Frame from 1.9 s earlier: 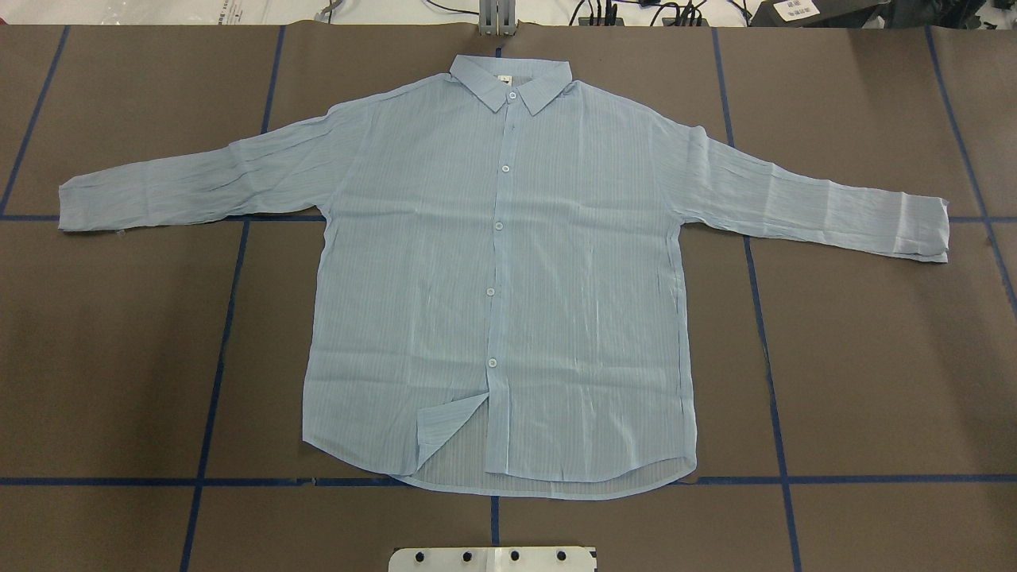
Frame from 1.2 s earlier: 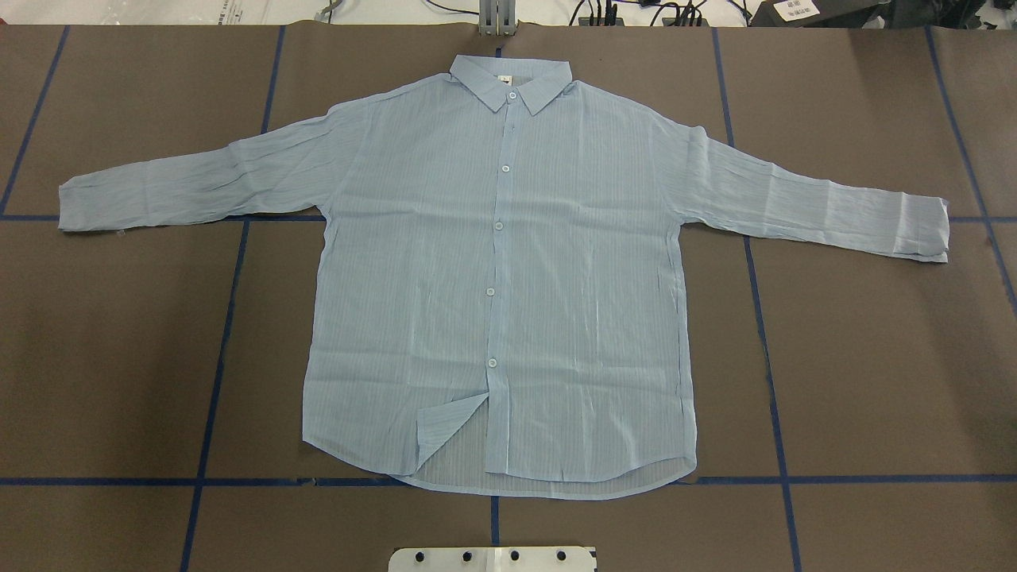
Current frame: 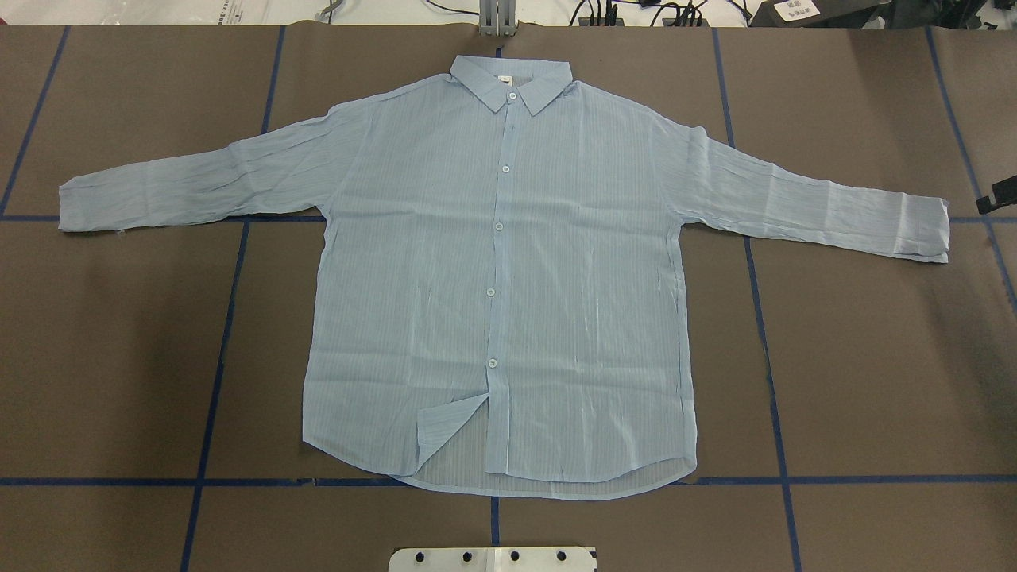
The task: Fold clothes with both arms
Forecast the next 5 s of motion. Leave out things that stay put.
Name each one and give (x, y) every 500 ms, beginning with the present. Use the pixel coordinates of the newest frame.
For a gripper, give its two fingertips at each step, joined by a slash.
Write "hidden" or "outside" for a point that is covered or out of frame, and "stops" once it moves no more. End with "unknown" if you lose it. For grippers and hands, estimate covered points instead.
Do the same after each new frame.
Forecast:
light blue button-up shirt: (504, 267) (504, 267) (504, 267) (504, 267) (504, 267) (504, 267) (504, 267) (503, 267) (501, 267) (487, 267) (476, 269)
robot's right gripper: (963, 207)/(1014, 204) (931, 221)/(981, 218) (924, 243)/(970, 239) (927, 249)/(964, 246) (930, 249)/(959, 247) (932, 249)/(954, 247) (933, 249)/(953, 247) (937, 241)/(937, 241) (913, 195)/(913, 195) (779, 108)/(779, 108) (606, 53)/(606, 53)

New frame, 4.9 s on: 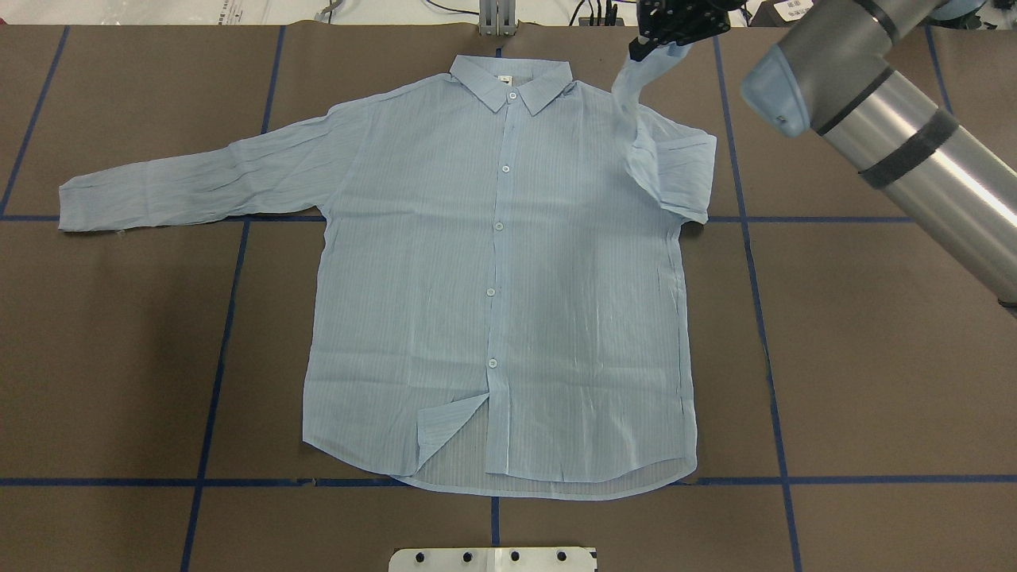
robot's left gripper: outside outside outside outside outside outside (27, 209)/(81, 201) (59, 230)/(105, 218) (52, 236)/(99, 224) stops
robot's right gripper: (627, 56)/(627, 56) (511, 86)/(512, 86) (465, 141)/(465, 141) (406, 134)/(413, 133) (361, 134)/(411, 127) (374, 131)/(435, 126) (462, 110)/(526, 110) (523, 115)/(588, 112) (528, 117)/(593, 114) stops

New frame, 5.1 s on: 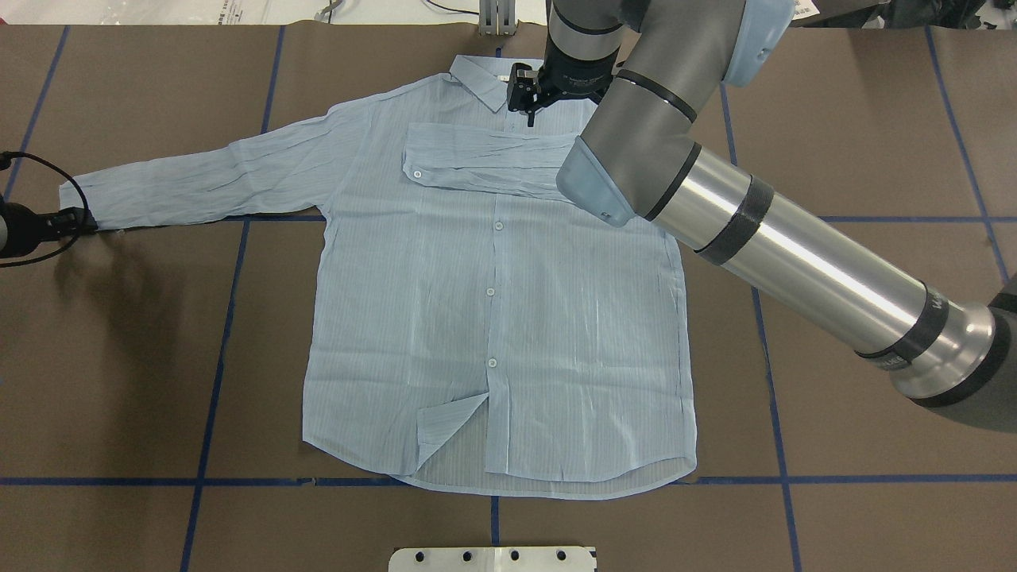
light blue button-up shirt: (470, 273) (470, 273) (470, 273) (470, 273) (470, 273) (470, 273) (474, 274) (483, 275) (492, 276) (500, 280) (502, 281)
robot's left gripper: (56, 233)/(92, 224) (50, 229)/(86, 220) (49, 225)/(84, 216) (50, 226)/(82, 217) (61, 223)/(74, 219) (65, 216)/(69, 215) (71, 165)/(72, 165) (112, 65)/(113, 65) (214, 5)/(215, 4) outside outside
robot's right gripper: (532, 122)/(597, 119) (534, 124)/(599, 121) (538, 127)/(602, 124) (541, 129)/(605, 126) (542, 129)/(606, 126) (547, 132)/(610, 130) (565, 144)/(628, 142) (621, 136)/(686, 131) (732, 120)/(800, 109) (821, 110)/(889, 98) (838, 111)/(906, 99)

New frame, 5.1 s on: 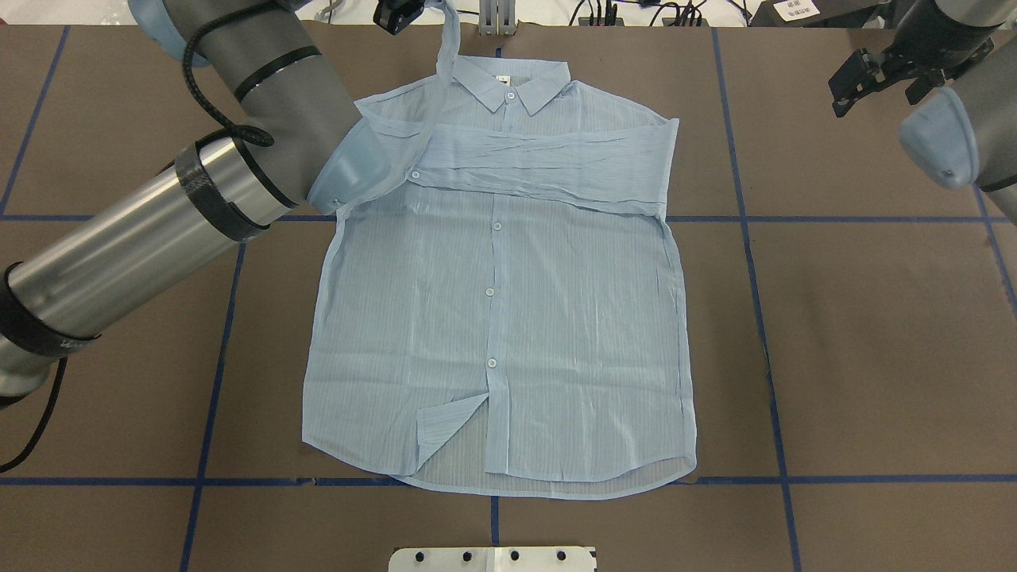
robot's left gripper: outside (482, 83)/(483, 82) (525, 156)/(526, 156) (569, 202)/(574, 198) (576, 233)/(623, 205) (567, 222)/(619, 194) (528, 231)/(581, 207) (440, 248)/(499, 233) (387, 246)/(449, 236) (382, 246)/(444, 237) (379, 248)/(440, 240)
robot's right gripper: (839, 111)/(906, 99) (837, 111)/(904, 99) (844, 104)/(911, 95) (846, 104)/(913, 95) (841, 97)/(909, 88) (841, 96)/(908, 87) (825, 118)/(894, 111) (748, 202)/(815, 201) (688, 315)/(752, 318) (658, 386)/(721, 388) (655, 423)/(716, 423)

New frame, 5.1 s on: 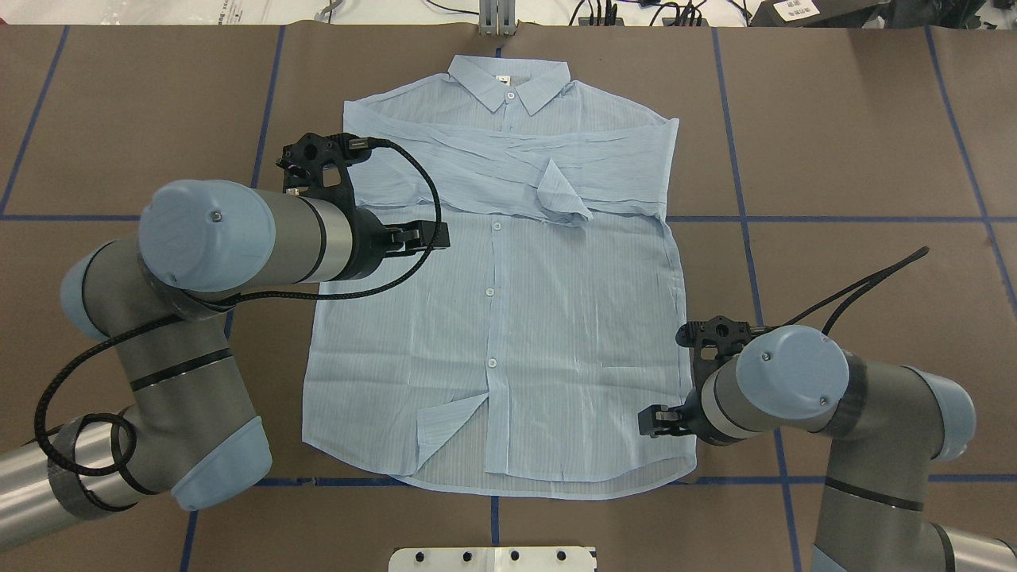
robot's left gripper: (378, 248)/(440, 240) (377, 250)/(438, 241) (377, 252)/(438, 243) (376, 252)/(437, 244) (374, 252)/(434, 244) (329, 282)/(387, 275) (273, 344)/(332, 338) (277, 398)/(333, 393) (295, 403)/(334, 399) (307, 405)/(336, 402) (305, 414)/(334, 411)
robot's right gripper: (654, 428)/(715, 428) (655, 453)/(707, 452) (663, 455)/(710, 454) (676, 456)/(711, 455) (686, 455)/(687, 455) (675, 444)/(675, 444) (670, 431)/(670, 431) (671, 426)/(671, 426) (676, 422)/(676, 422) stops

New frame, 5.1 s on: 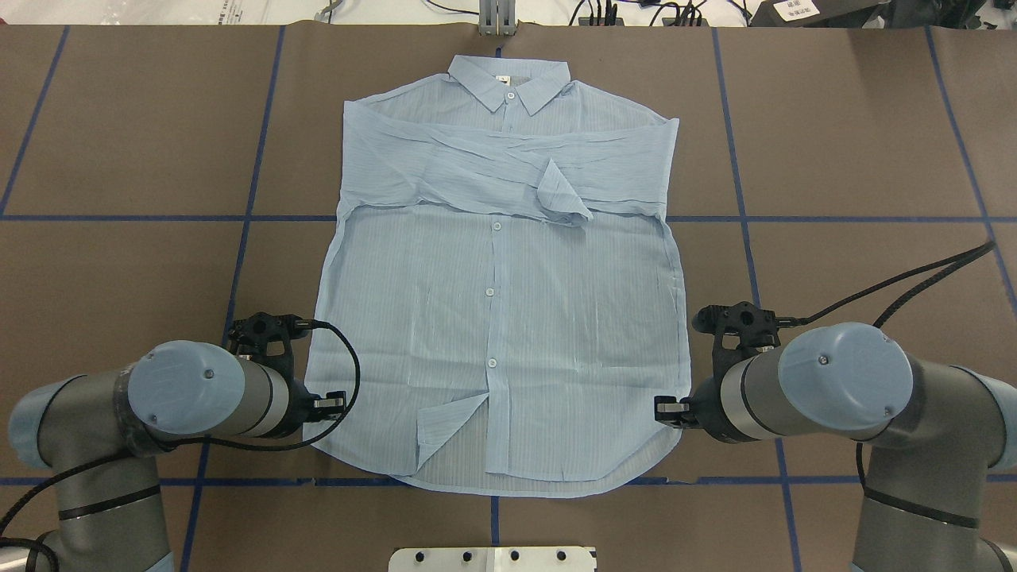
light blue button-up shirt: (504, 283) (504, 283) (504, 283) (504, 283) (504, 283) (504, 283) (503, 282) (502, 279) (504, 263) (505, 237) (505, 216)
robot's left gripper: (305, 415)/(334, 412) (307, 424)/(336, 421) (310, 430)/(338, 426) (308, 432)/(332, 429) (313, 434)/(325, 433) (312, 436)/(326, 435) (316, 436)/(323, 435) (320, 431)/(320, 431) (315, 407)/(315, 407) (303, 332)/(303, 332) (329, 243)/(330, 243)
robot's right gripper: (677, 420)/(677, 420) (678, 420)/(678, 420) (680, 420)/(680, 420) (680, 420)/(680, 420) (679, 420)/(679, 420) (680, 420)/(680, 420) (679, 420)/(679, 420) (679, 407)/(679, 407) (695, 371)/(695, 371) (709, 318)/(709, 318) (701, 223)/(701, 223)

